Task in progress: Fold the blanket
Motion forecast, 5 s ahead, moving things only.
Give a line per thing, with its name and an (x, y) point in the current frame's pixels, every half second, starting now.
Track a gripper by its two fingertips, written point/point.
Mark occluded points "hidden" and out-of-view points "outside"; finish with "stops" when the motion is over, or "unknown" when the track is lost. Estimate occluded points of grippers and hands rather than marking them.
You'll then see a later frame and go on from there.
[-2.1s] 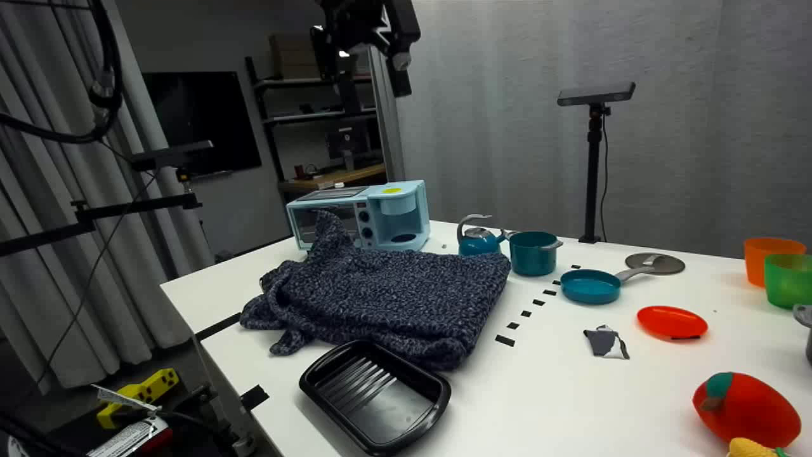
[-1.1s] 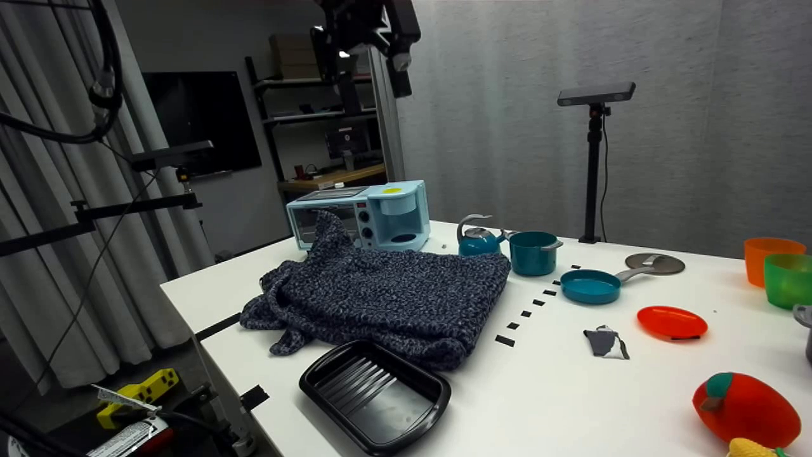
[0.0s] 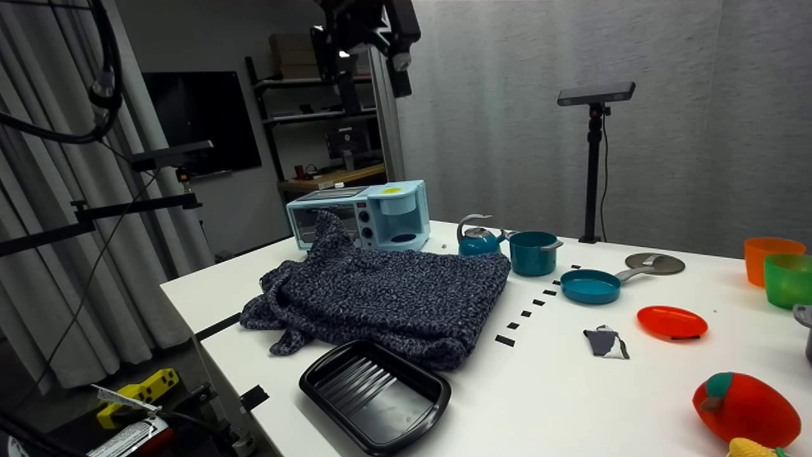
gripper: (403, 95)/(357, 112) (402, 97)/(356, 114) (395, 107)/(347, 120) (396, 107)/(348, 121) (397, 110)/(343, 123) (393, 117)/(338, 124) (360, 96)/(318, 104) (362, 98)/(321, 106) (337, 157)/(297, 155) (327, 206)/(288, 198) (323, 205)/(285, 198)

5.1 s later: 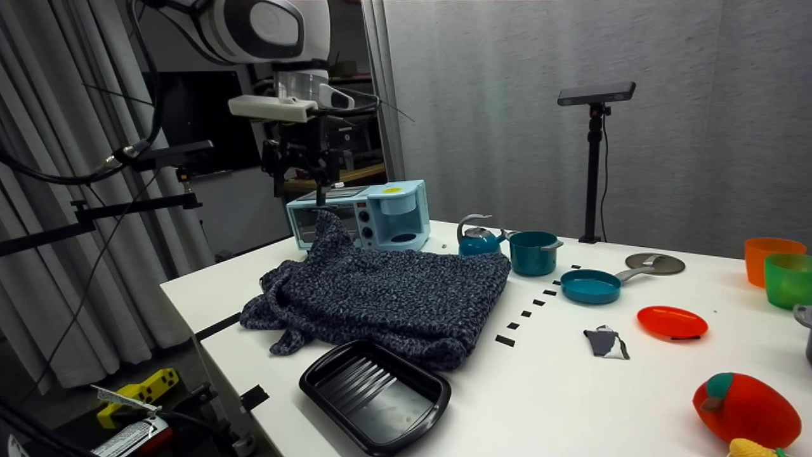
gripper: (320, 205)/(282, 197) (294, 208)/(257, 203) (301, 219)/(266, 218) (301, 220)/(266, 219) (292, 220)/(257, 221) (304, 235)/(272, 240) (330, 246)/(300, 252) (326, 250)/(298, 254) (333, 257)/(320, 259) (331, 245)/(330, 245) (339, 205)/(338, 205)

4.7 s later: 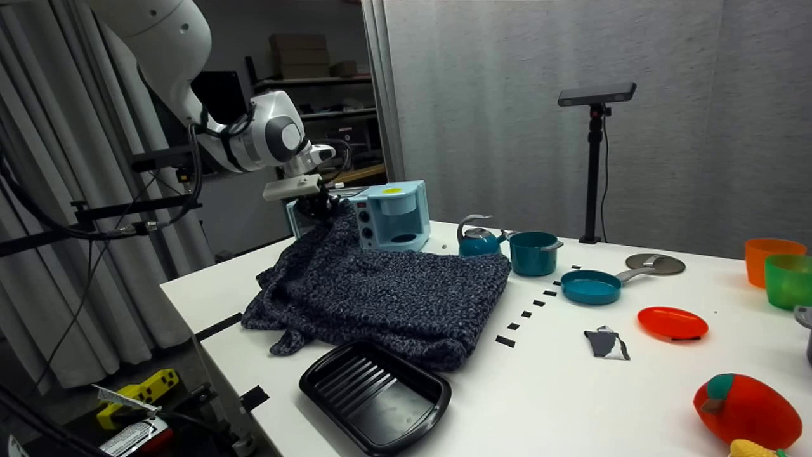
dark blue knitted blanket: (379, 292) (378, 284) (391, 289) (402, 296) stops
gripper: (330, 228)/(329, 228) (362, 186)/(361, 187) (440, 165)/(439, 166) (471, 167)/(454, 177) (438, 159)/(405, 177) (371, 200)/(340, 207) (312, 237)/(282, 238) (290, 276)/(258, 276) (297, 300)/(264, 302) (296, 306)/(263, 307) (288, 307)/(270, 307)

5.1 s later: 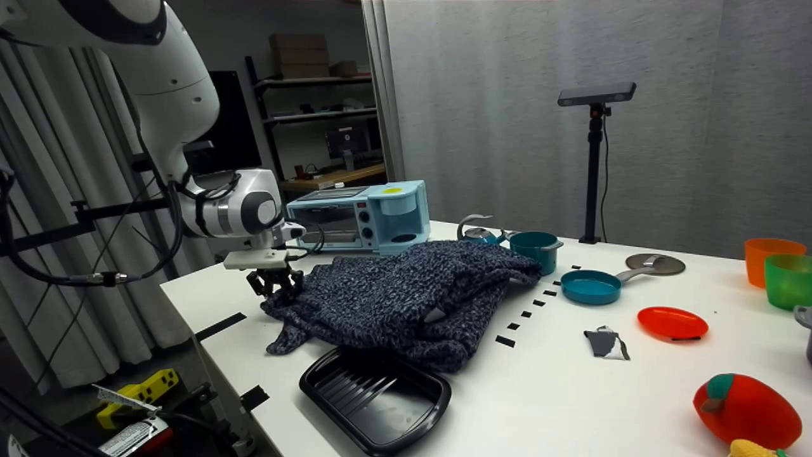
dark blue knitted blanket: (403, 300) (405, 298) (417, 291) stops
gripper: (288, 305)/(275, 306) (312, 273)/(310, 273) (376, 202)/(374, 202) (433, 190)/(431, 190) (435, 218)/(421, 219) (434, 216)/(407, 218) (435, 210)/(404, 210) (420, 209)/(385, 210) (400, 213)/(359, 215) (417, 208)/(373, 213) (416, 207)/(372, 212)

